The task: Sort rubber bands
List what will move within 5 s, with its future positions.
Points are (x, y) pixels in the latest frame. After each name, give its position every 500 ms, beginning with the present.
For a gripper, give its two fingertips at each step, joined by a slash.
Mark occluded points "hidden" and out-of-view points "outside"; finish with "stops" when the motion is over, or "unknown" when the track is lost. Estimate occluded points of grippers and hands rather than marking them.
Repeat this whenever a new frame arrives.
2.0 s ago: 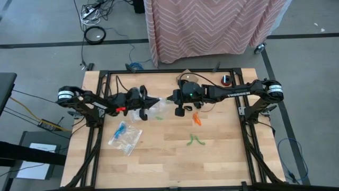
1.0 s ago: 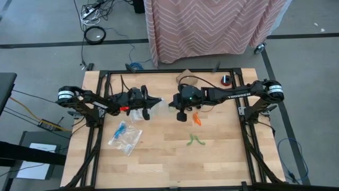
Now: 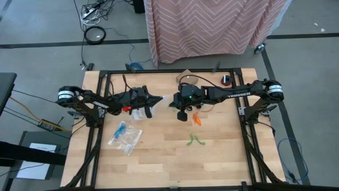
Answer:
green rubber band: (174, 109) (171, 107) (169, 105) (168, 105) (169, 106) (169, 106) (169, 107) (169, 109) (167, 111) (169, 106) (168, 106)
green rubber band: (171, 107) (172, 101) (173, 96) (170, 97) (167, 96) (166, 98) (167, 100) (169, 101) (171, 103) stops
robot's left gripper: (163, 98)/(163, 98) (162, 97)/(162, 97) (162, 98)/(162, 98) (155, 99)/(155, 99) stops
robot's right gripper: (169, 107)/(169, 107) (172, 92)/(172, 92) (173, 93)/(173, 93) (166, 93)/(166, 93) (165, 93)/(165, 93) (164, 96)/(164, 96) (166, 97)/(166, 97) (168, 97)/(168, 97) (169, 100)/(169, 98) (169, 102)/(170, 98) (175, 102)/(175, 97)

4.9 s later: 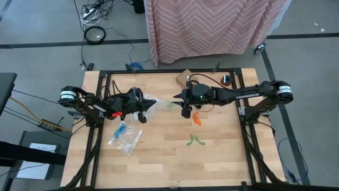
green rubber band: (200, 141) (200, 141) (200, 141) (200, 141) (200, 141) (200, 141) (200, 141) (199, 141) (199, 141) (194, 133) (179, 111)
robot's right gripper: (173, 102)/(174, 98) (182, 103)/(182, 98) (194, 131)/(196, 128) (197, 136)/(199, 132) (196, 139)/(198, 135) (196, 137)/(197, 134) (195, 139)/(196, 135) (195, 139)/(196, 136) (193, 141)/(194, 137) (194, 132)/(194, 132) (178, 109)/(178, 109)

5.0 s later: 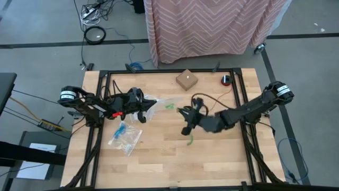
green rubber band: (179, 111) (171, 99) (169, 97) (168, 97) (168, 98) (170, 99) (170, 99) stops
robot's right gripper: (178, 109)/(178, 109) (167, 96)/(167, 96) (165, 94)/(165, 94) (165, 94)/(165, 94) (165, 96)/(165, 96) (167, 95)/(167, 95) (168, 94)/(168, 94) stops

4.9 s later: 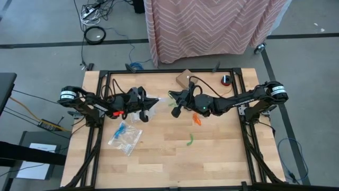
clear plastic zip bag: (168, 102) (165, 105) (164, 106) (165, 105) (167, 104) (168, 103) (168, 104) (167, 106) (166, 110) (166, 111) (169, 103)
green rubber band: (173, 105) (167, 110) (164, 113) (165, 111) (168, 109) (169, 108) (169, 109) (168, 114) (168, 119) (168, 122) (171, 105)
green rubber band: (174, 105) (169, 110) (165, 112) (166, 111) (170, 108) (171, 107) (171, 108) (170, 113) (170, 119) (170, 122) (173, 105)
green rubber band: (171, 95) (170, 101) (170, 105) (171, 107) (172, 105) (175, 102) (175, 105) (173, 109) (173, 110) (173, 110) (171, 116)
robot's right gripper: (169, 92)/(169, 92) (169, 95)/(169, 95) (168, 101)/(169, 99) (169, 105)/(170, 101) (169, 103)/(171, 98) (172, 99)/(174, 95) (170, 100)/(172, 95) (170, 107)/(171, 102) (170, 107)/(171, 104) (173, 108)/(174, 104) (174, 107)/(174, 106)

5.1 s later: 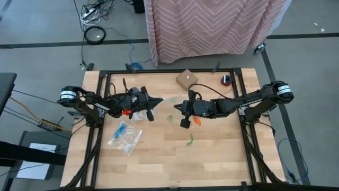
clear plastic zip bag: (170, 101) (169, 104) (169, 104) (167, 104) (163, 106) (165, 106) (167, 107) stops
green rubber band: (173, 100) (172, 106) (172, 107) (167, 107) (159, 110) (164, 111) (169, 111) (171, 109) stops
green rubber band: (174, 100) (173, 105) (173, 106) (168, 106) (160, 110) (165, 110) (170, 110) (172, 108) stops
robot's right gripper: (174, 106)/(174, 106) (178, 104)/(179, 104) (178, 100)/(178, 100) (177, 102)/(177, 102) (173, 104)/(173, 104) (173, 102)/(173, 102) (173, 101)/(173, 101) (173, 100)/(173, 100) (174, 102)/(174, 102) (174, 105)/(174, 105) (175, 108)/(175, 108)

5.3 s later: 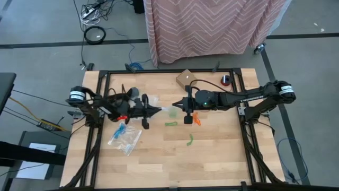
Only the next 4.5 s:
green rubber band: (173, 115) (172, 115) (172, 115) (172, 115) (170, 118) (169, 120) (166, 120) (164, 117) (173, 118) (175, 117)
green rubber band: (173, 114) (173, 114) (173, 114) (173, 114) (172, 116) (170, 119) (167, 119) (165, 117) (173, 117) (175, 115)
robot's right gripper: (173, 104)/(173, 104) (175, 104)/(175, 104) (172, 108)/(172, 108) (173, 108)/(173, 108) (172, 110)/(172, 110) (174, 110)/(174, 110) (172, 117)/(172, 115) (169, 116)/(169, 107) (171, 115)/(172, 106) (179, 110)/(179, 101)

